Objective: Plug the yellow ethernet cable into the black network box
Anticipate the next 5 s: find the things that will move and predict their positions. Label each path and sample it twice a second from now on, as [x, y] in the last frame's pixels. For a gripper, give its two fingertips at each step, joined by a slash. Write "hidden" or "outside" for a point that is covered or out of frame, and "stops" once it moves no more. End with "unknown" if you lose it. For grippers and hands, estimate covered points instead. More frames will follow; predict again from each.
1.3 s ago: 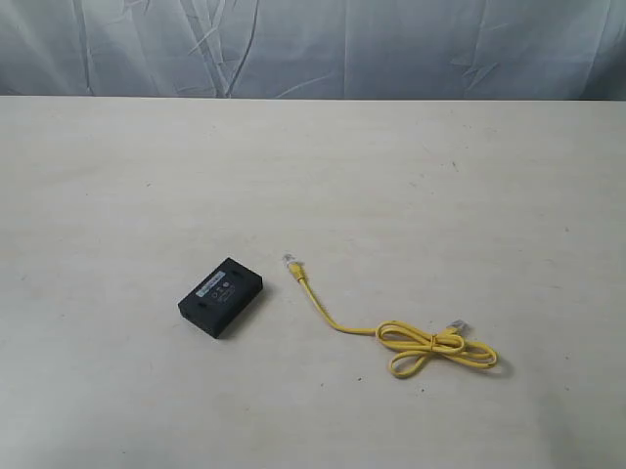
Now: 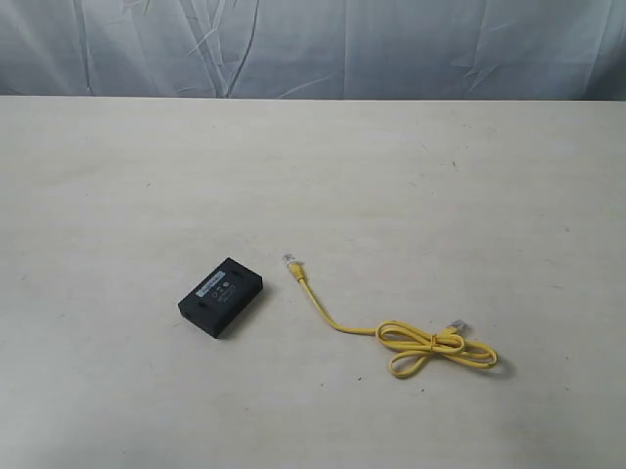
yellow ethernet cable: [409, 336] [409, 336] [409, 336] [409, 336] [414, 337] [423, 326] [434, 304] [435, 298] [431, 303] [415, 314] [400, 326]
robot's left gripper: outside outside outside outside outside outside outside outside outside [38, 179]/[39, 179] [188, 262]/[188, 262]
robot's right gripper: outside [597, 200]/[597, 200] [366, 228]/[366, 228] [303, 268]/[303, 268] [293, 299]/[319, 285] [312, 304]/[315, 303] [324, 267]/[327, 265] [321, 265]/[323, 262] [321, 304]/[323, 301] [304, 332]/[306, 329] [281, 344]/[283, 341]

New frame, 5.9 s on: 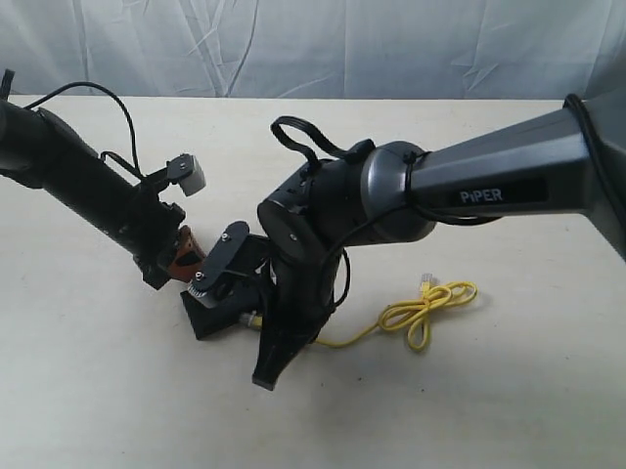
robot's left gripper: [221, 292]/[221, 292] [221, 293]/[221, 294] [220, 297]/[220, 297] [220, 297]/[220, 297] [220, 297]/[220, 297] [142, 202]/[142, 203] [19, 157]/[19, 157] outside stops
robot's right gripper: [290, 344]/[291, 341] [295, 345]/[297, 342] [296, 336]/[298, 333] [293, 333]/[295, 330] [277, 337]/[301, 304] [344, 213]/[345, 213] [488, 181]/[488, 181] [564, 159]/[565, 159] [601, 131]/[602, 131] outside outside

